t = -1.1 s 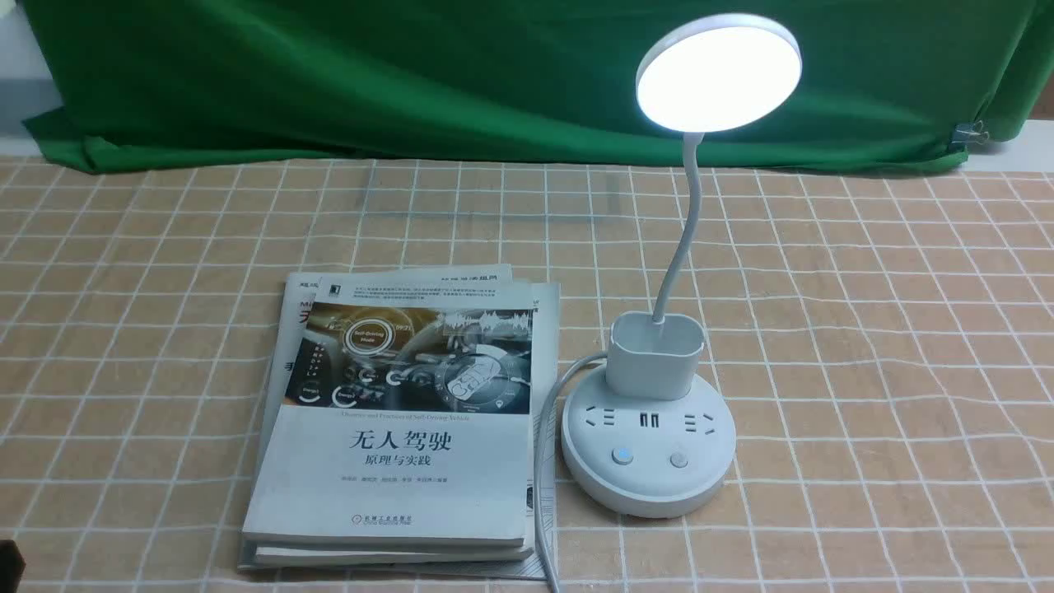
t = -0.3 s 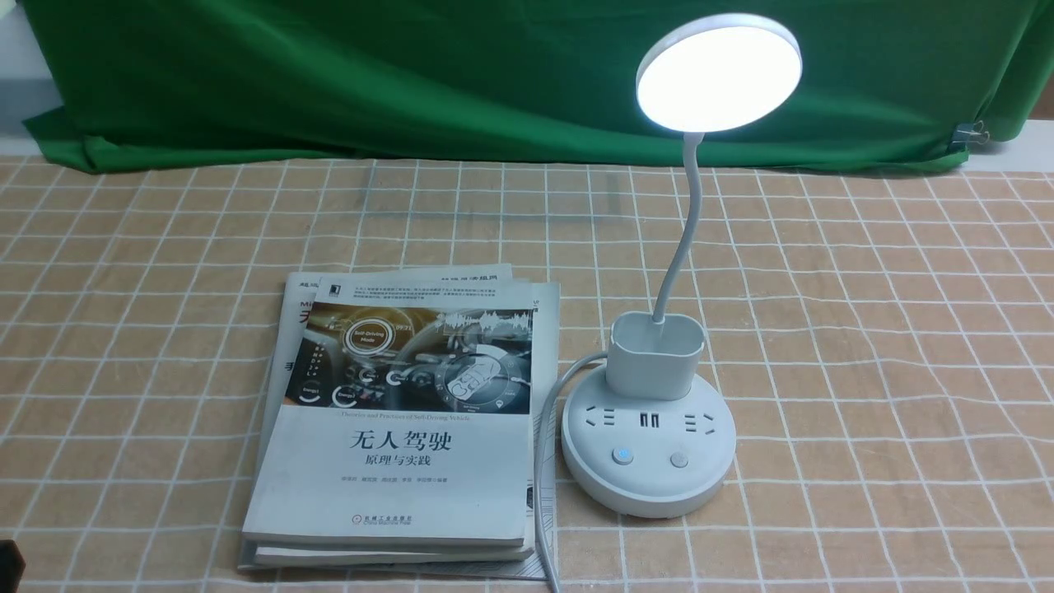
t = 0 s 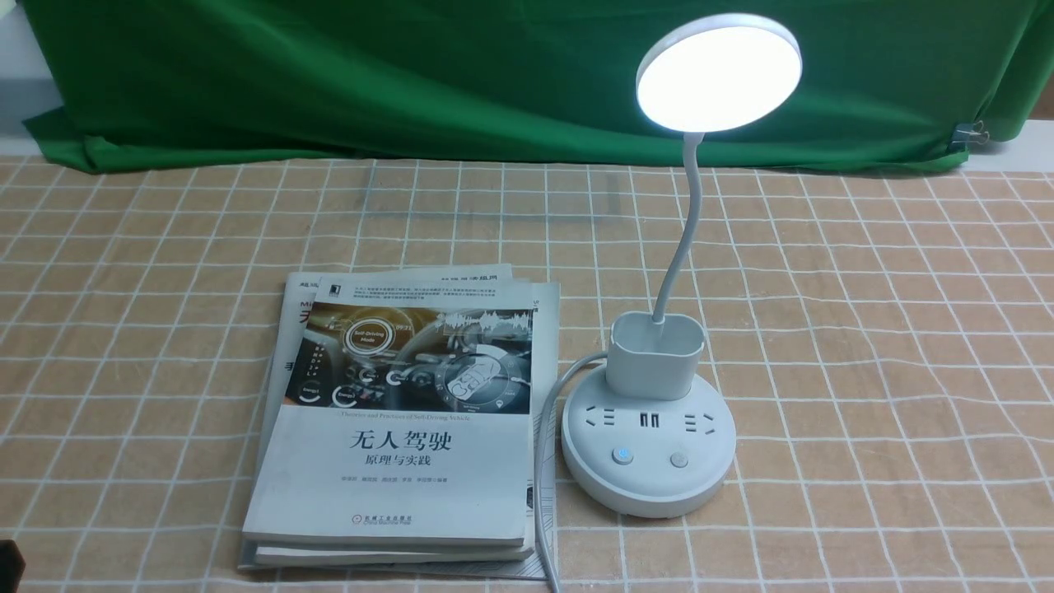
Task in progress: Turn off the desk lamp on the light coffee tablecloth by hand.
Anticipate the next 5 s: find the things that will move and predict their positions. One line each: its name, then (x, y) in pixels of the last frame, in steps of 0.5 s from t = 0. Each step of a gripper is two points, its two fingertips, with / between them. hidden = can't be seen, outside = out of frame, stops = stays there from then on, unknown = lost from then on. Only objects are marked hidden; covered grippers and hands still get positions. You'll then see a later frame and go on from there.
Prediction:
black robot gripper: outside outside outside outside (713, 416)/(726, 440) (625, 420)/(638, 444) (620, 424)/(632, 447) (626, 409)/(639, 434) (618, 425)/(631, 448) (638, 422)/(652, 445) (697, 425)/(713, 453)

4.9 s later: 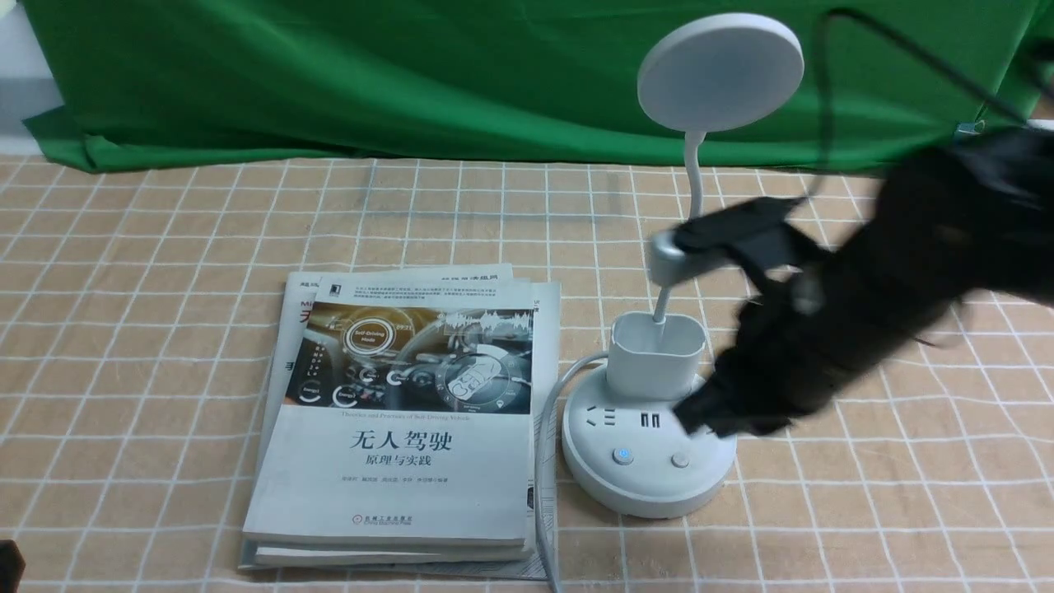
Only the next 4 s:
black robot gripper: (674, 410)/(688, 433) (850, 524)/(871, 578) (934, 432)/(980, 537) outside outside outside outside outside outside

